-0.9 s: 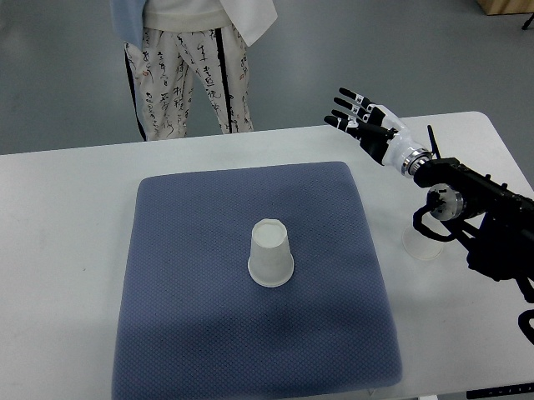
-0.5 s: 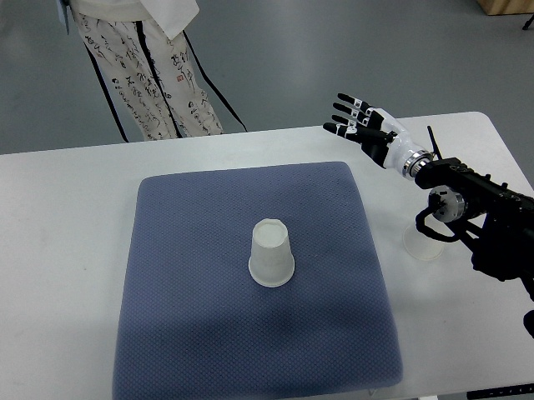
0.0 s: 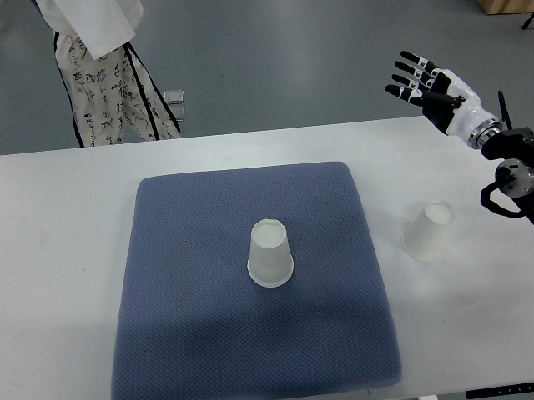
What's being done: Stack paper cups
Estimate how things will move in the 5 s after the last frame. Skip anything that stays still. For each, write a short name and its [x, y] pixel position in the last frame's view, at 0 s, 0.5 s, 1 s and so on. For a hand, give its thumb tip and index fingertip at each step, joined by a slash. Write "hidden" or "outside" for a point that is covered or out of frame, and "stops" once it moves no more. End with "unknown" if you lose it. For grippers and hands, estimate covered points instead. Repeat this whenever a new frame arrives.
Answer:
white paper cup: [429, 230] [429, 230] [429, 230] [429, 230] [428, 226] [424, 203] [392, 191] [316, 196] [282, 203] [276, 211] [275, 215]
five-fingered robot hand: [395, 92]/[401, 53] [412, 142]/[403, 91] [426, 182]/[404, 133] [439, 221]/[404, 174] [442, 240]/[405, 203] [435, 214]/[405, 185] [403, 200]/[374, 178] [331, 203]/[295, 184] [298, 210]/[259, 192] [290, 218]/[254, 200] [287, 222]/[253, 204]

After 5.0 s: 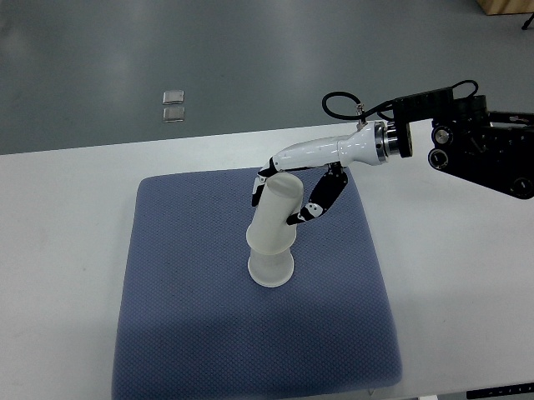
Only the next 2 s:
white paper cup: [275, 215] [269, 228] [271, 249] stops
five-fingered robot hand: [287, 222]/[253, 204] [297, 231]/[233, 188] [302, 220]/[241, 173] [323, 176]/[286, 141] [343, 133]/[330, 108]

